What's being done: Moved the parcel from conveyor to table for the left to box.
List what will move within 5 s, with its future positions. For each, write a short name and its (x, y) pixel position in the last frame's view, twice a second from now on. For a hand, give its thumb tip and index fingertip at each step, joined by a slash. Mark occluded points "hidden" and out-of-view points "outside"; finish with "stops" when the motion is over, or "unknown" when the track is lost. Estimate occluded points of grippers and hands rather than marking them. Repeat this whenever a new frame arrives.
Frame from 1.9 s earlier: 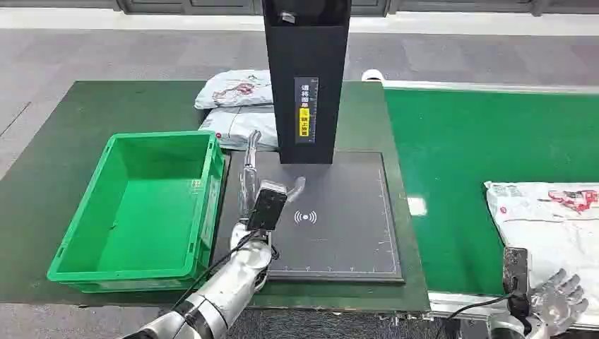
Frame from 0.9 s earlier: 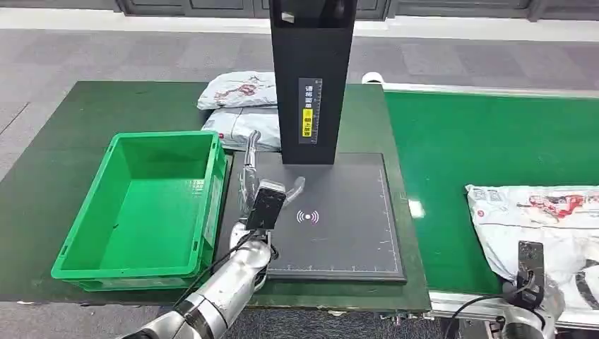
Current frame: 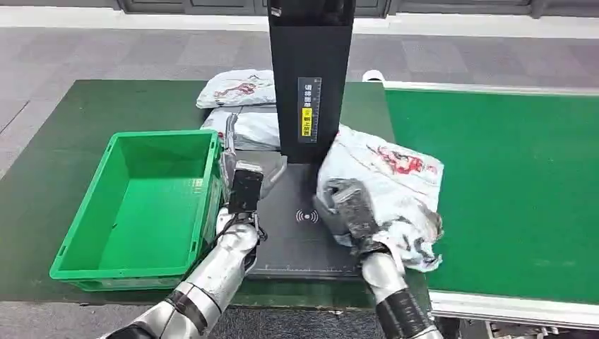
white mailer bag with torn patch: (382, 199) (351, 233) (347, 235) (346, 239) (344, 240) (342, 242) (336, 242) (328, 242) (320, 242) (272, 180) (180, 156)
left robot hand: (285, 157)/(234, 114) (285, 149)/(233, 104) (285, 149)/(233, 104) (286, 154)/(236, 108) (287, 173)/(271, 144) (288, 193)/(306, 180) (289, 205)/(317, 198) (290, 210)/(311, 203) (292, 216)/(305, 208) (234, 156)/(236, 133) (138, 135)/(125, 112)
right robot hand: (316, 199)/(331, 183) (263, 228)/(278, 203) (261, 232)/(273, 208) (273, 224)/(285, 196) (321, 200)/(345, 170) (369, 175)/(405, 144) (390, 167)/(429, 134) (393, 170)/(430, 134) (395, 172)/(431, 135) (403, 189)/(440, 154) (400, 192)/(437, 157)

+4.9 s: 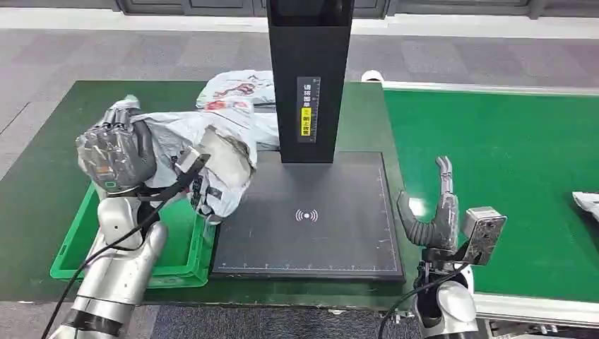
white mailer bag with torn patch: (190, 152) (139, 173) (134, 179) (130, 184) stops
white mailer bag with red and black print: (590, 206) (589, 208) (588, 212) (587, 215) (586, 220) (584, 224) (583, 228) (581, 230) (579, 234) (577, 236) (575, 239)
left robot hand: (142, 126)/(130, 101) (120, 169)/(104, 154) (143, 156)/(100, 130) (177, 147)/(118, 110) (244, 156)/(206, 110) (277, 171)/(239, 125) (310, 185)/(272, 140) (314, 188)/(279, 141) (311, 190)/(275, 144) (308, 192)/(273, 147) (305, 194)/(271, 150)
right robot hand: (402, 192)/(439, 157) (396, 194)/(431, 157) (392, 202)/(426, 167) (391, 208)/(422, 174) (396, 202)/(424, 167) (390, 198)/(416, 163) (383, 195)/(408, 159) (381, 198)/(406, 163) (395, 203)/(424, 171) (454, 223)/(489, 199) (478, 238)/(516, 216)

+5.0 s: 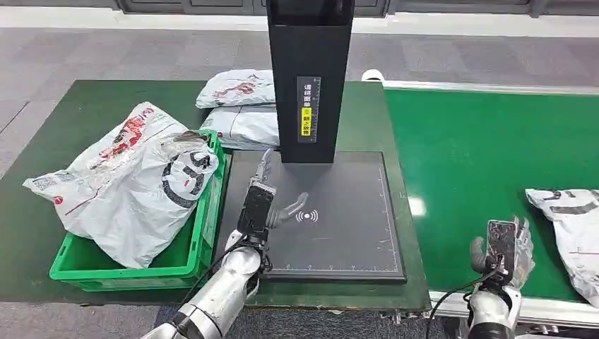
white mailer bag with red and black print: (575, 239) (572, 241) (570, 244) (567, 245) (565, 246) (562, 246) (560, 246) (558, 246) (555, 246) stops
left robot hand: (305, 194)/(271, 150) (299, 193)/(263, 150) (297, 192)/(260, 149) (295, 190)/(258, 148) (293, 190)/(255, 149) (291, 191)/(252, 150) (289, 193)/(251, 152) (287, 193)/(249, 153) (285, 192)/(247, 153) stops
right robot hand: (478, 238)/(516, 216) (501, 250)/(541, 230) (513, 255)/(554, 237) (514, 254)/(554, 236) (511, 250)/(551, 232) (509, 248)/(548, 230) (512, 254)/(553, 237) (502, 256)/(544, 242) (495, 255)/(539, 243) (497, 254)/(544, 243) (500, 261)/(543, 252)

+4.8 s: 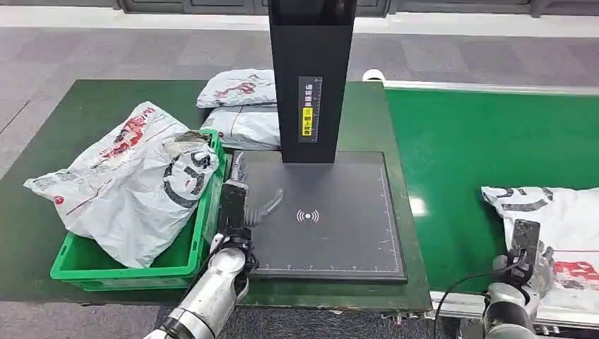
white mailer bag with red and black print: (551, 246) (550, 246) (548, 246) (543, 244) (498, 237) (418, 227) (416, 227) (416, 227) (416, 227) (413, 226) (407, 223)
left robot hand: (282, 189)/(243, 152) (281, 189)/(243, 152) (280, 188)/(242, 152) (277, 185)/(238, 151) (273, 177)/(232, 143) (270, 163)/(227, 128) (275, 162)/(232, 125) (276, 165)/(233, 129) (274, 167)/(231, 131) stops
right robot hand: (499, 258)/(547, 247) (501, 266)/(538, 260) (502, 272)/(530, 269) (486, 260)/(512, 254) (415, 220)/(437, 207) (299, 181)/(313, 166) (262, 209)/(270, 188) (289, 190)/(297, 169) (347, 184)/(372, 159) (376, 197)/(403, 172) (369, 220)/(385, 199)

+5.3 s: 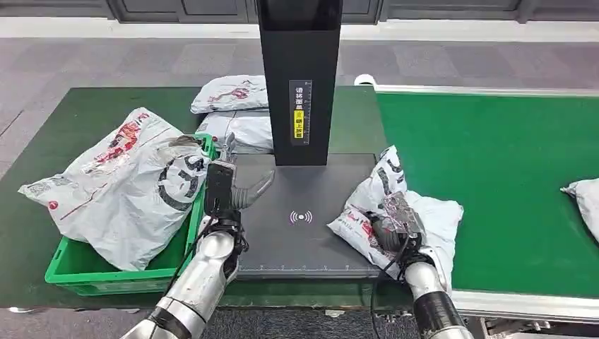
white mailer bag with red and black print: (402, 221) (410, 227) (412, 230) (411, 230) (411, 230) (407, 230) (402, 230) (398, 229) (380, 211) (290, 205) (281, 216)
white mailer bag with faded red mark: (588, 203) (588, 206) (587, 208) (586, 211) (584, 215) (582, 219) (580, 223) (577, 227) (577, 227) (576, 231) (574, 233)
left robot hand: (273, 170)/(232, 134) (276, 170)/(235, 134) (283, 164)/(243, 129) (281, 165)/(241, 131) (277, 168)/(236, 135) (274, 169)/(233, 136) (271, 170)/(230, 136) (269, 170)/(227, 137) (273, 172)/(233, 137) (269, 167)/(232, 129) (259, 157)/(214, 127)
right robot hand: (371, 217)/(388, 198) (360, 196)/(374, 167) (305, 183)/(312, 157) (320, 186)/(334, 158) (356, 193)/(380, 159) (368, 205)/(394, 175) (375, 219)/(399, 195) (381, 232)/(404, 215) (356, 178)/(372, 160) (297, 159)/(313, 136) (297, 193)/(313, 167)

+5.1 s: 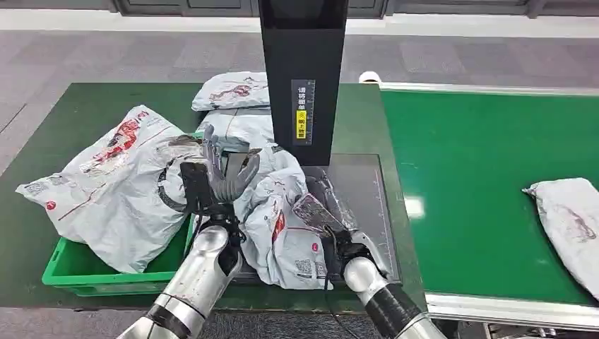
white mailer bag with torn patch: (124, 187) (124, 187) (131, 186) (131, 186) (131, 186) (131, 186) (131, 186) (142, 172) stops
white mailer bag with red and black print: (279, 218) (281, 221) (296, 237) (220, 217) (144, 198) (67, 178) (67, 181) (137, 198) (120, 194) stops
white mailer bag with faded red mark: (574, 233) (571, 235) (569, 240) (566, 240) (562, 240) (559, 240) (555, 240) (550, 240) (547, 240) (542, 239) (540, 239)
left robot hand: (256, 155)/(211, 126) (286, 171)/(255, 137) (301, 222)/(319, 208) (216, 203)/(218, 185) (130, 183)/(118, 163) (45, 164)/(17, 140) (43, 169)/(11, 143) (114, 167)/(49, 124) (161, 155)/(119, 115) (195, 146)/(133, 107) (212, 139)/(162, 96)
right robot hand: (297, 199)/(313, 173) (352, 178)/(356, 142) (401, 167)/(414, 125) (401, 176)/(414, 137) (402, 185)/(415, 149) (402, 194)/(416, 160) (401, 196)/(412, 163) (393, 197)/(402, 164) (396, 199)/(402, 169) (408, 198)/(416, 169) (421, 193)/(431, 168)

